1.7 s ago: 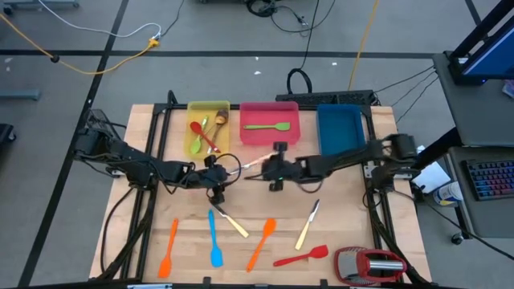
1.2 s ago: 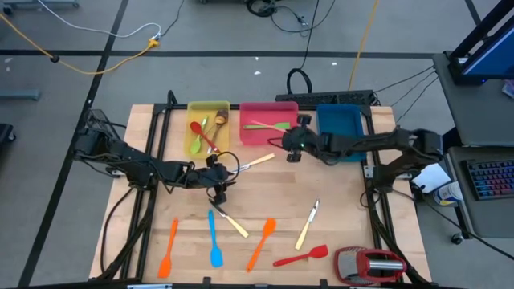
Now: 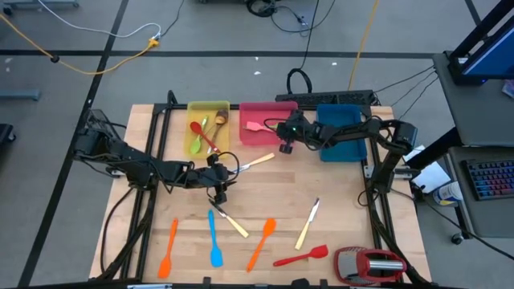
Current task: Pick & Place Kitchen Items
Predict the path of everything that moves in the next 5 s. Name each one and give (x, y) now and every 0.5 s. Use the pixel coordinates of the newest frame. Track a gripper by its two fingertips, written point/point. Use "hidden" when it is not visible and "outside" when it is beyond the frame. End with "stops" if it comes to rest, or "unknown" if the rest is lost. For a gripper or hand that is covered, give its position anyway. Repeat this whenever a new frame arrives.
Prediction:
orange spatula: (169, 249) (169, 249) (169, 249) (169, 249) (169, 249) (169, 249) (169, 249) (169, 249) (171, 248) (174, 249) (179, 252)
robot's left gripper: (235, 174)/(237, 182) (236, 188)/(235, 196) (230, 211)/(226, 218) (199, 213)/(200, 220) (168, 218)/(174, 223) (164, 233)/(171, 236) (165, 237)/(172, 240) (172, 234)/(178, 237) (178, 232)/(179, 234) (182, 235)/(184, 236) (194, 236)/(197, 239)
robot's right gripper: (277, 129)/(278, 125) (273, 130)/(275, 124) (265, 147)/(267, 140) (261, 164)/(262, 157) stops

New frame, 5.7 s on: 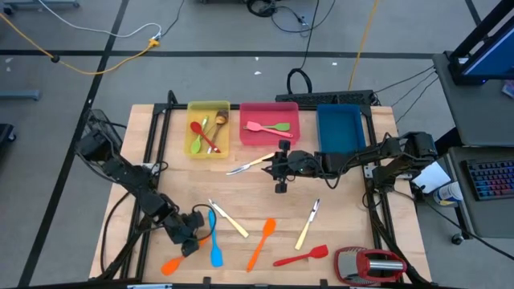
orange spatula: (186, 255) (186, 257) (184, 253) (188, 248) (198, 237) (212, 215) (222, 201) (226, 195) (227, 193) stops
robot's left gripper: (193, 244)/(195, 249) (205, 237)/(205, 244) (207, 241)/(207, 243) (214, 244)/(214, 244) (224, 230)/(223, 231) (235, 203)/(235, 204) (244, 189)/(244, 190) (245, 187)/(245, 189) (245, 187)/(245, 189) (244, 186)/(245, 192) (245, 178)/(246, 188)
robot's right gripper: (261, 168)/(262, 161) (262, 168)/(262, 161) (261, 180)/(261, 173) (262, 180)/(262, 173) (261, 181)/(261, 174) (253, 198)/(252, 191) (235, 200)/(235, 193) (231, 195)/(231, 191) (231, 194)/(231, 192) (231, 194)/(231, 193) (233, 189)/(233, 188)

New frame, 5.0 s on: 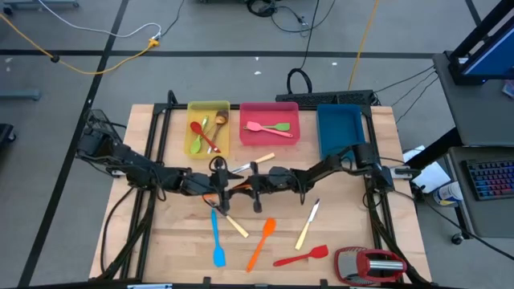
orange spatula: (227, 191) (246, 166) (264, 140) (271, 126) (265, 125) (264, 122) (262, 130) (263, 133) stops
robot's left gripper: (245, 178)/(246, 188) (237, 169)/(239, 179) (236, 170)/(238, 180) (237, 165)/(239, 175) (237, 164)/(239, 174) (236, 164)/(239, 174) (237, 164)/(239, 174) (237, 164)/(239, 174) (237, 164)/(239, 174) (236, 165)/(238, 175) (237, 177)/(238, 186)
robot's right gripper: (233, 189)/(233, 188) (255, 166)/(255, 165) (274, 129)/(275, 128) (273, 124)/(274, 123) (268, 129)/(269, 127) (266, 121)/(266, 121) (263, 134)/(264, 133) (264, 136)/(265, 134) (267, 132)/(269, 127) (264, 126)/(267, 121) (253, 151)/(254, 145)

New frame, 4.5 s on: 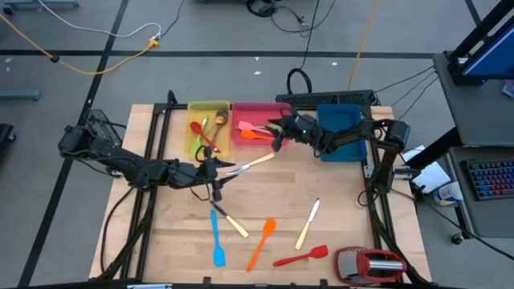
blue spatula: (217, 239) (217, 239) (217, 239) (217, 239) (217, 239) (217, 239) (217, 239) (217, 239) (217, 239) (217, 235) (214, 226)
robot's left gripper: (236, 165)/(238, 175) (237, 177)/(238, 186) (235, 190)/(235, 199) (230, 188)/(232, 196) (229, 190)/(232, 199) (223, 214)/(226, 222) (210, 229)/(216, 235) (213, 225)/(220, 230) (216, 223)/(223, 228) (215, 220)/(218, 222) (209, 213)/(212, 216)
robot's right gripper: (264, 126)/(267, 121) (253, 151)/(254, 145) (250, 170)/(250, 164) (250, 180)/(250, 174) stops

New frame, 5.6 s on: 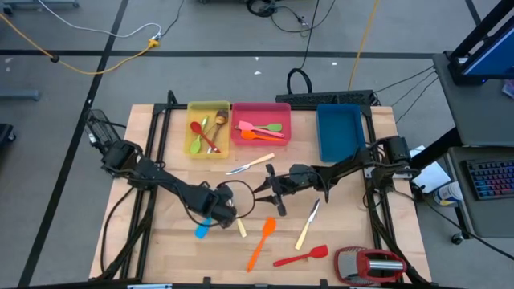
blue spatula: (211, 215) (211, 215) (211, 215) (211, 215) (211, 214) (211, 214) (220, 203) (226, 200) (227, 199) (229, 194) (234, 177)
robot's left gripper: (219, 201)/(222, 205) (222, 198)/(224, 201) (219, 202)/(222, 205) (217, 197)/(221, 204) (216, 199)/(220, 205) (223, 200)/(224, 201) (232, 192)/(233, 194) (237, 189)/(239, 192) (240, 187)/(241, 190) (240, 187)/(241, 189) (240, 186)/(244, 194)
robot's right gripper: (253, 199)/(252, 193) (254, 188)/(254, 182) (254, 188)/(254, 182) (254, 188)/(254, 182) (254, 188)/(254, 182) (253, 188)/(253, 182) (252, 189)/(252, 184) (243, 188)/(243, 184) (242, 187)/(242, 184) stops

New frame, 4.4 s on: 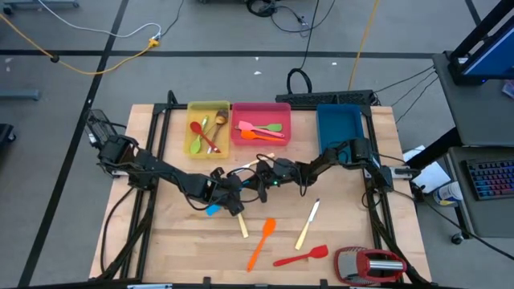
pink spatula: (261, 129) (261, 129) (261, 129) (261, 129) (259, 129) (256, 129) (254, 130) (247, 132) stops
orange spatula: (263, 136) (263, 136) (263, 136) (263, 136) (262, 136) (260, 136) (259, 136) (253, 137) stops
blue spatula: (228, 197) (233, 180) (237, 163) (254, 141) (264, 128) (260, 122) (260, 120) (250, 128) stops
pink bin: (261, 124) (261, 124) (261, 124) (261, 124) (259, 123) (257, 123) (256, 123) (250, 124) stops
green spatula: (259, 128) (259, 128) (259, 128) (259, 128) (257, 127) (255, 126) (254, 126) (247, 127) stops
robot's left gripper: (240, 186)/(241, 189) (240, 185)/(243, 193) (234, 168)/(238, 177) (228, 164)/(232, 173) (228, 158)/(233, 167) stops
robot's right gripper: (241, 185)/(241, 184) (241, 185)/(241, 184) (244, 170)/(244, 169) (262, 139)/(262, 137) (273, 123)/(274, 122) (262, 122)/(263, 121) (262, 120)/(263, 119) (258, 128)/(259, 126) (258, 127)/(261, 122) (255, 155)/(256, 149) (259, 200)/(257, 190)

